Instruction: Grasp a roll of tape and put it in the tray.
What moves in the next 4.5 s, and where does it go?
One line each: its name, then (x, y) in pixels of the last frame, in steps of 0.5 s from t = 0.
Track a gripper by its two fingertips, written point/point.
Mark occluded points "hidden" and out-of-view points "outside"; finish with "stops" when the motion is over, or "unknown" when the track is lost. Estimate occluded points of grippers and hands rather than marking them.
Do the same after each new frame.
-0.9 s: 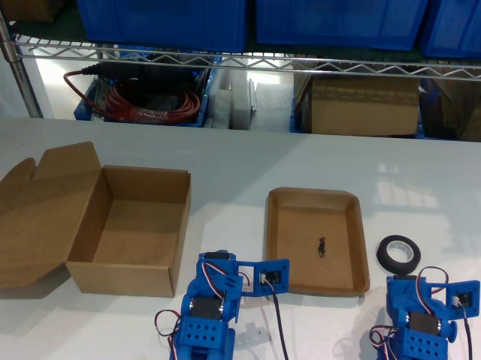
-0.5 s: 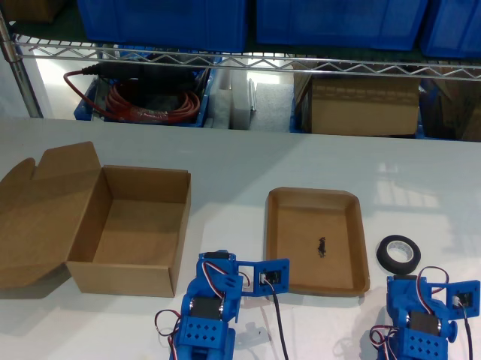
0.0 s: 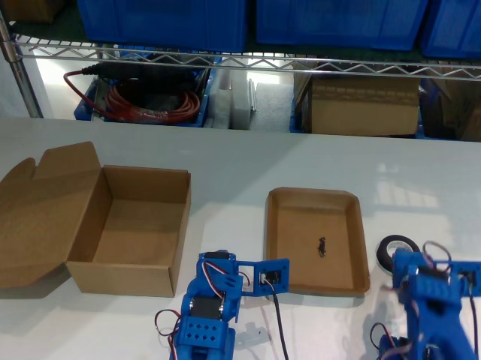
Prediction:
black tape roll: (398, 254) (398, 254) (398, 249) (398, 242) (366, 234) (317, 231) (313, 251) stops
right gripper: (401, 274)/(409, 275) (404, 259)/(420, 268) (406, 252)/(420, 260) (407, 246)/(417, 252) (376, 239)/(384, 243) (327, 236)/(336, 241) (334, 238)/(351, 246) (384, 247)/(395, 247) (393, 294)/(401, 293) (395, 295)/(402, 295)

